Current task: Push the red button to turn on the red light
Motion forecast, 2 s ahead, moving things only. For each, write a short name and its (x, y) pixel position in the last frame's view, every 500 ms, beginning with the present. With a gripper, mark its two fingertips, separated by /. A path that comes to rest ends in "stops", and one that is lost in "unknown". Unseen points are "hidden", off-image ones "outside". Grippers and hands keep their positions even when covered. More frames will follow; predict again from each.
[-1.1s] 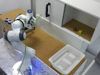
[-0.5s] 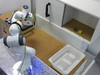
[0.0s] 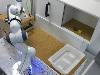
gripper: (21, 17)/(15, 18) (13, 15)/(8, 17) (11, 14)/(6, 16) (9, 15)/(7, 16) (8, 16)/(7, 16)

